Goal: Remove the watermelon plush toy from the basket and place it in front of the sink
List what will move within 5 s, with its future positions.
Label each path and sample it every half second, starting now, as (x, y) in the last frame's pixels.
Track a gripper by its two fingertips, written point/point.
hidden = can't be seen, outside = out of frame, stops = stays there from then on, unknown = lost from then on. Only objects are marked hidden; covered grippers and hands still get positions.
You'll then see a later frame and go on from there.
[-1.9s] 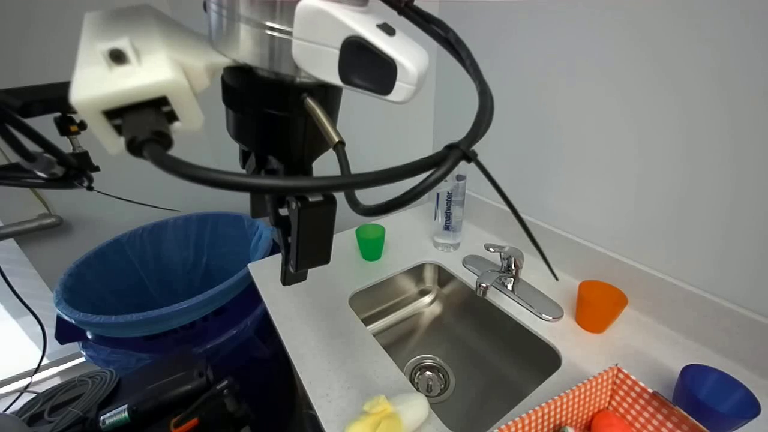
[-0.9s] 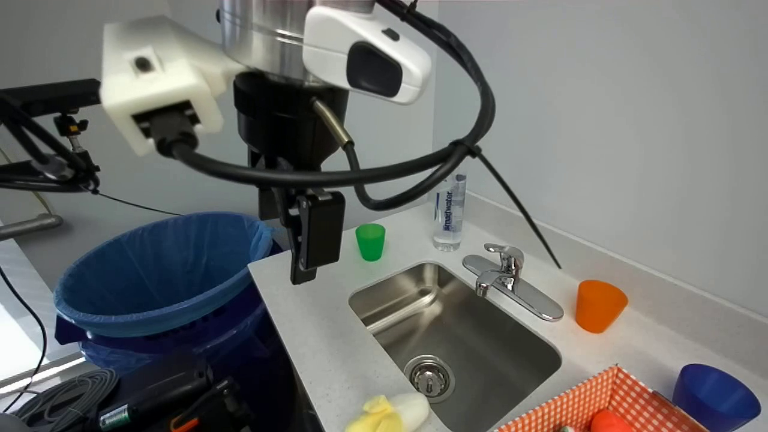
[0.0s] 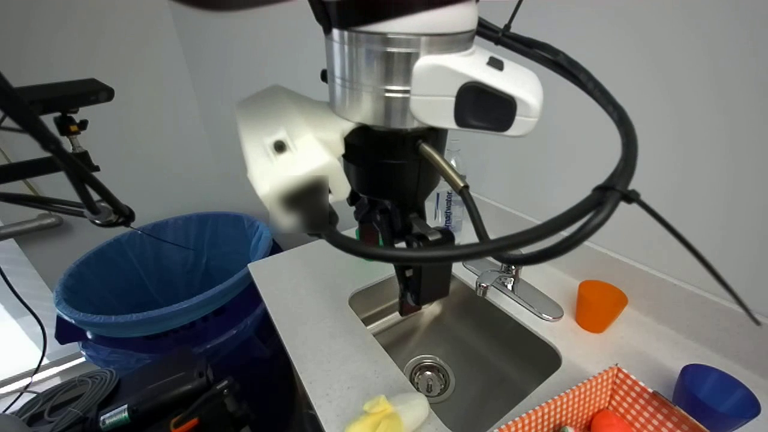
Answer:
gripper: (406, 309)/(369, 250) (478, 362)/(435, 290) (543, 415)/(494, 327) outside/(533, 340) outside/(531, 341) outside/(542, 340) outside/(586, 355) outside/(598, 381) outside/(605, 400) outside/(610, 424) outside

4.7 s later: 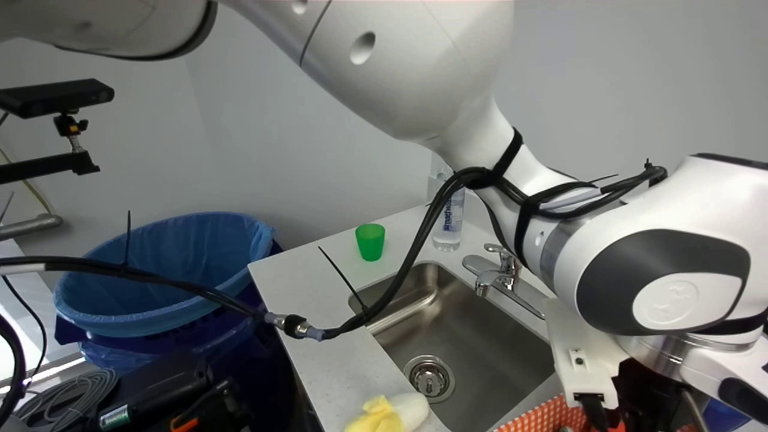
watermelon slice plush toy: (569, 430) hidden (614, 431) (608, 351) (529, 300) (444, 281) (397, 289) (375, 308) (353, 326) (335, 351) (319, 374)
gripper: outside/(606, 429) outside outside (599, 361)/(594, 355) (517, 297)/(513, 293) (431, 284)/(427, 281) (371, 291)/(368, 288) (344, 317)/(340, 314) (342, 333)/(338, 331) (346, 346)/(326, 335) (361, 353)/(318, 328)

